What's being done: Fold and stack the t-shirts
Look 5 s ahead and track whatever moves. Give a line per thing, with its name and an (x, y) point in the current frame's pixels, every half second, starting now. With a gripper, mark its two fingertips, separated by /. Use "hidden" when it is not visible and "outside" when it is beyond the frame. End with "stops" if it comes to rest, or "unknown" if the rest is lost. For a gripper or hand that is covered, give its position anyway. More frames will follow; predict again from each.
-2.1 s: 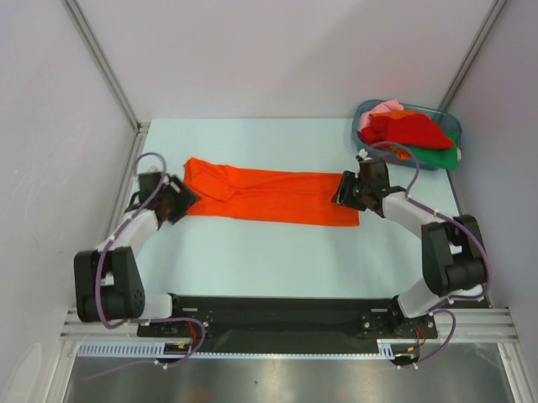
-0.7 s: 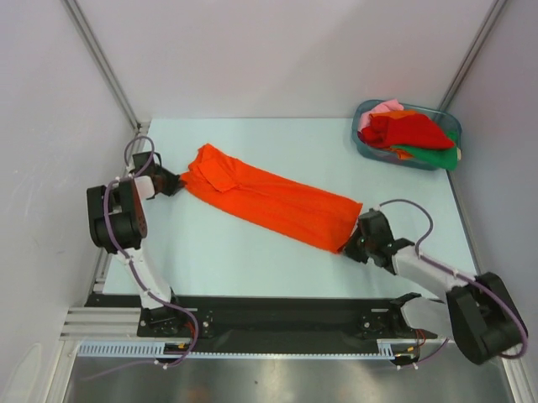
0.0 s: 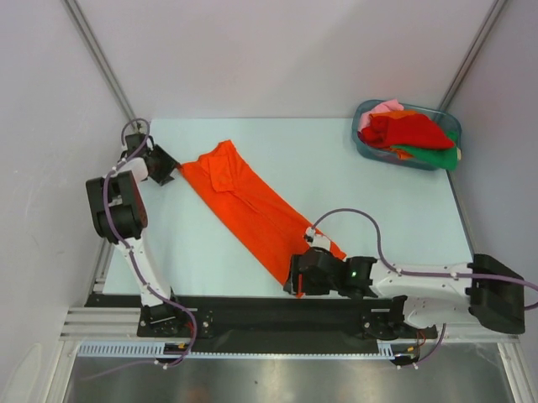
orange t-shirt: (261, 218) (261, 218) (261, 218) (261, 218) (261, 218) (264, 217) (274, 212) (282, 207) stops
robot's left gripper: (173, 178)/(181, 167) (178, 182)/(185, 172) (181, 184)/(188, 174) (179, 178)/(186, 167) (180, 174)/(185, 166) (186, 168)/(186, 168) (225, 140)/(225, 140) (257, 133)/(258, 132) (242, 129)/(248, 120) (217, 162)/(230, 154) (243, 268)/(258, 263)
robot's right gripper: (285, 287)/(304, 287) (281, 182)/(296, 180) (246, 159)/(258, 156) (243, 161)/(250, 161) (243, 164)/(246, 165) (250, 162)/(250, 162) (277, 157)/(277, 157) (302, 151)/(302, 151) (300, 138)/(307, 141) (329, 172)/(344, 175) (323, 262)/(337, 265)

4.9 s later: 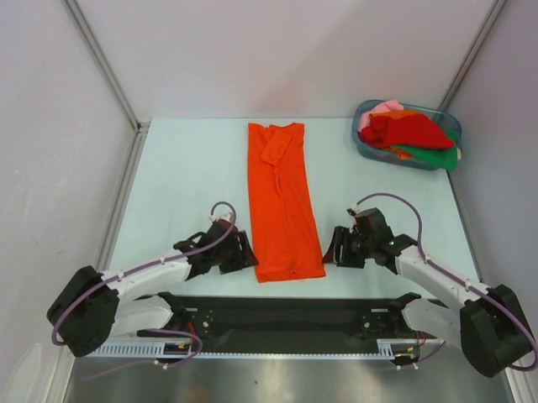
orange t-shirt: (283, 205) (283, 205) (283, 205) (282, 208) (282, 213) (280, 193) (280, 182) stops
robot's left gripper: (241, 266)/(257, 261) (258, 273)/(266, 268) (262, 279)/(271, 274) (256, 282)/(256, 282) (251, 286)/(251, 286) (246, 233)/(246, 233) (252, 189)/(252, 189) (255, 176)/(255, 176) (245, 171)/(254, 167) (268, 186)/(276, 184) (267, 173)/(274, 170)
robot's right gripper: (323, 260)/(337, 263) (322, 267)/(332, 270) (319, 268)/(326, 271) (316, 286)/(316, 286) (318, 288)/(318, 288) (308, 223)/(308, 223) (303, 187)/(303, 187) (307, 173)/(307, 173) (312, 166)/(318, 168) (289, 195)/(295, 195) (292, 170)/(298, 171)

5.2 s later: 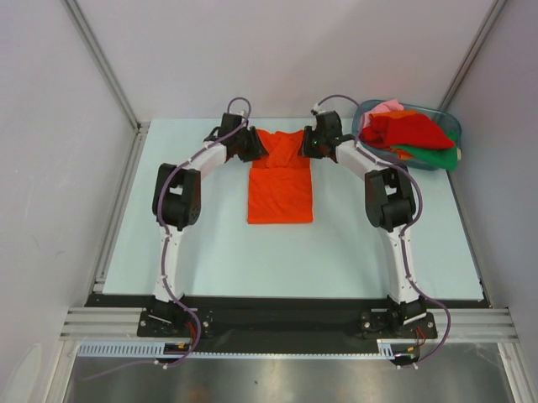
orange t-shirt: (281, 178) (281, 178) (281, 178) (281, 179) (281, 178) (282, 175) (282, 175) (282, 175) (282, 175) (282, 175) (285, 195)
robot's left gripper: (260, 157)/(267, 154) (262, 177)/(269, 174) (264, 213)/(270, 209) (260, 200)/(268, 196) (260, 173)/(265, 168) (239, 174)/(248, 165) (241, 231)/(252, 220) (245, 224)/(248, 210) (247, 219)/(249, 210) (247, 217)/(248, 214) (252, 234)/(252, 234)
robot's right gripper: (300, 154)/(305, 155) (301, 187)/(302, 187) (306, 214)/(307, 214) (295, 202)/(298, 203) (300, 171)/(301, 172) (317, 169)/(323, 171) (305, 228)/(314, 235) (300, 215)/(305, 226) (300, 213)/(303, 222) (302, 217)/(303, 222) (310, 236)/(310, 236)

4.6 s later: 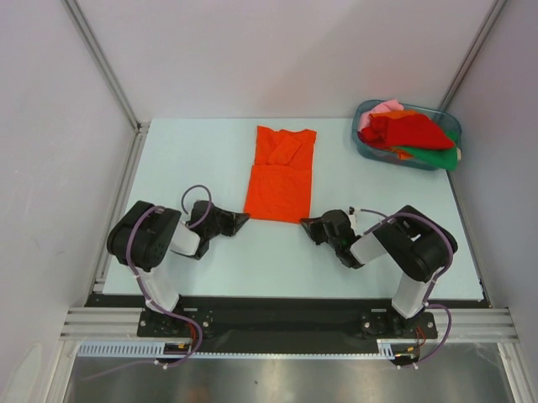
orange t-shirt: (282, 175) (286, 201) (289, 206) (291, 210) (293, 212) (294, 208) (293, 205) (292, 200) stops
robot's left gripper: (248, 215)/(248, 215) (255, 248)/(255, 248) (259, 273)/(259, 273) (257, 249)/(257, 249) (254, 195)/(254, 195) (262, 181)/(262, 181) (264, 176)/(264, 176) (262, 173)/(263, 173) (255, 167)/(263, 162) (274, 178)/(279, 173) (264, 172)/(272, 167)
robot's right gripper: (303, 220)/(303, 220) (315, 245)/(315, 245) (320, 279)/(320, 279) (331, 254)/(331, 254) (329, 204)/(329, 204) (327, 190)/(327, 190) (325, 184)/(325, 184) (325, 176)/(328, 180) (323, 171)/(327, 174) (308, 178)/(309, 179) (323, 169)/(325, 171)

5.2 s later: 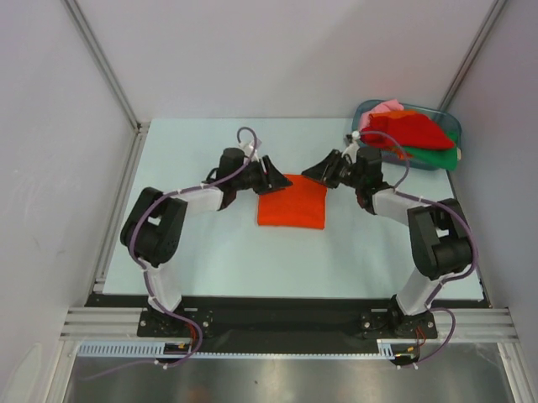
orange t-shirt: (292, 201) (292, 201) (292, 201) (292, 202) (293, 204) (293, 203) (293, 203) (291, 203) (320, 206) (394, 239) (423, 254)
robot's left gripper: (283, 186)/(290, 183) (264, 208)/(272, 204) (273, 216)/(279, 213) (278, 203)/(286, 200) (295, 217)/(300, 213) (275, 221)/(283, 220) (253, 224)/(264, 224) (233, 225)/(246, 225) (234, 225)/(246, 226) (240, 230)/(249, 235) (247, 231)/(255, 235)
robot's right gripper: (304, 173)/(306, 174) (317, 211)/(318, 212) (300, 220)/(301, 221) (314, 189)/(315, 190) (314, 182)/(315, 183) (332, 176)/(337, 182) (321, 178)/(332, 185) (311, 182)/(319, 186) (350, 204)/(352, 206) (435, 251)/(435, 253) (458, 278)/(457, 281)

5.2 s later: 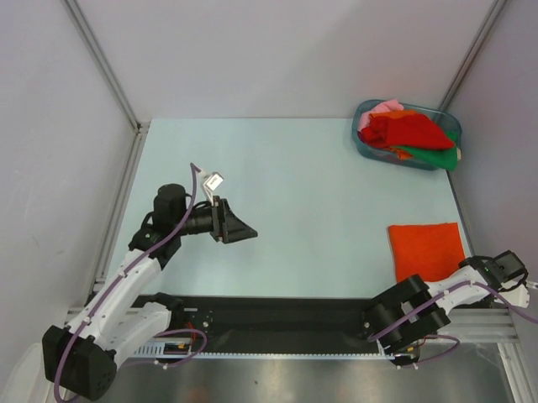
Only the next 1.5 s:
robot's left gripper: (250, 228)/(257, 232) (251, 230)/(257, 234) (239, 248)/(246, 254) unknown
robot's right gripper: (461, 282)/(461, 284) (470, 256)/(474, 288) (363, 182)/(390, 198) unknown

